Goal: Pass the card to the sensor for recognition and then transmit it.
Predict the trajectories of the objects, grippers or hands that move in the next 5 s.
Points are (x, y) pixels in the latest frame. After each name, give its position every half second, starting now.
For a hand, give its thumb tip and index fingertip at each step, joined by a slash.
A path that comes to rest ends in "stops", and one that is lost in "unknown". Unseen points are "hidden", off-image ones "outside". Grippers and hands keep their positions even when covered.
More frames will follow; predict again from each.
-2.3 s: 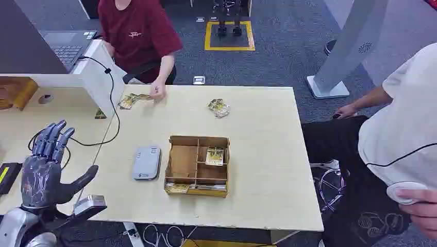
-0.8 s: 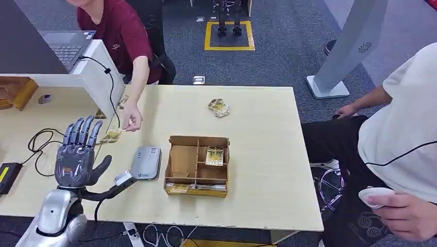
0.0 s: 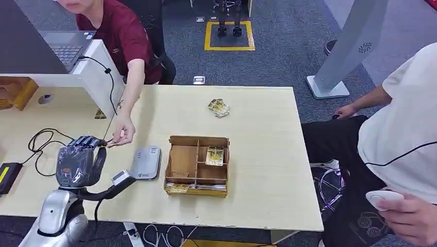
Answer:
yellow printed card: (102, 144) (113, 155) (126, 161) (142, 154) (150, 149) (144, 152) (139, 154) (138, 156) (140, 157) (142, 159) (144, 164)
robot hand: (103, 148)/(104, 143) (110, 156)/(111, 150) (121, 162)/(121, 154) (137, 155)/(137, 146) (145, 150)/(146, 142) (142, 154)/(142, 145) (139, 157)/(139, 149) (139, 159)/(139, 151) (142, 160)/(142, 151) (143, 161)/(143, 152) (144, 165)/(145, 156)
human hand (red shirt) on the left: (113, 141)/(111, 145) (138, 125)/(138, 131) (157, 109)/(162, 114) (162, 107)/(170, 112) (162, 108)/(172, 113) (160, 107)/(169, 112) (157, 106)/(166, 112) stops
human hand with wristwatch on the right: (378, 203)/(379, 214) (390, 180)/(377, 194) (375, 162)/(360, 174) (349, 157)/(335, 168) (331, 159)/(320, 171) (328, 165)/(318, 177) (326, 171)/(316, 184) (321, 173)/(312, 185) (318, 173)/(310, 185) stops

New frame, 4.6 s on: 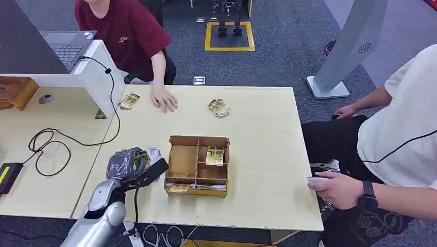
yellow printed card: (142, 159) (144, 165) (146, 170) (144, 162) (144, 134) (125, 108) (122, 104) (128, 100) (130, 98) (128, 98) (127, 99)
gray card reader: (147, 163) (147, 164) (143, 151) (141, 147) (143, 152) (145, 164) stops
robot hand: (143, 161)/(143, 152) (144, 166)/(145, 157) (146, 170)/(147, 162) (144, 163)/(146, 155) (136, 133)/(133, 125) (121, 110)/(115, 101) (120, 110)/(116, 101) (120, 119)/(124, 102) (134, 149)/(138, 119) (158, 194)/(159, 153) (168, 212)/(175, 175)
human hand (red shirt) on the left: (156, 106)/(165, 112) (156, 106)/(165, 112) (156, 106)/(165, 112) (139, 115)/(143, 121) (135, 128)/(140, 135) (137, 122)/(143, 129) (128, 104)/(130, 109) (132, 96)/(134, 101) (132, 91)/(135, 95) (128, 91)/(131, 95) (127, 91)/(130, 96)
human hand with wristwatch on the right: (316, 173)/(308, 185) (315, 174)/(307, 185) (321, 173)/(313, 186) (361, 141)/(344, 153) (343, 129)/(331, 142) (336, 132)/(322, 144) (340, 135)/(327, 148) (381, 131)/(377, 145) (401, 132)/(403, 146) (387, 138)/(391, 151) (371, 142)/(375, 155)

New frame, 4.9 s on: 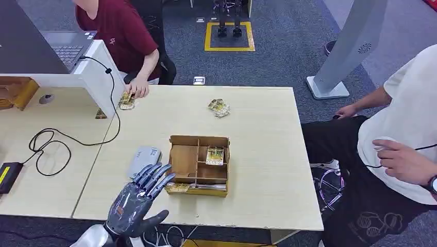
yellow printed card: (178, 188) (178, 188) (178, 188) (178, 188) (178, 188) (178, 188) (178, 188) (178, 188) (171, 167) (163, 141) (136, 103)
robot hand: (167, 212)/(173, 175) (173, 209)/(181, 173) (179, 206)/(188, 171) (184, 203)/(193, 169) (184, 200)/(192, 166) (184, 200)/(191, 164) (182, 197)/(188, 169) (179, 192)/(183, 176) (170, 169)/(173, 160) (158, 143)/(162, 136) (130, 106)/(135, 100)
human hand (red shirt) on the left: (127, 91)/(130, 96) (127, 91)/(130, 96) (127, 90)/(130, 96) (128, 90)/(130, 96) (128, 90)/(130, 96) (128, 90)/(130, 96) (128, 90)/(130, 96) (128, 90)/(130, 96) (127, 90)/(131, 96) (127, 90)/(131, 97) (130, 78)/(130, 86)
human hand with wristwatch on the right: (374, 142)/(378, 154) (363, 144)/(367, 156) (352, 146)/(356, 158) (342, 149)/(347, 161) (338, 154)/(344, 165) (335, 158)/(341, 169) (333, 162)/(339, 172) (334, 167)/(338, 175) (372, 150)/(372, 160) (421, 127)/(415, 141) (375, 132)/(373, 144)

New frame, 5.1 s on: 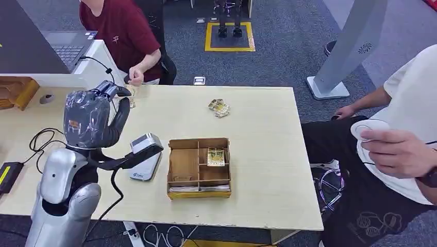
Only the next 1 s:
human hand (red shirt) on the left: (131, 74)/(130, 82) (111, 60)/(109, 70) (124, 80)/(127, 87)
human hand with wristwatch on the right: (362, 134)/(362, 145) (345, 139)/(348, 150) (342, 142)/(345, 153)

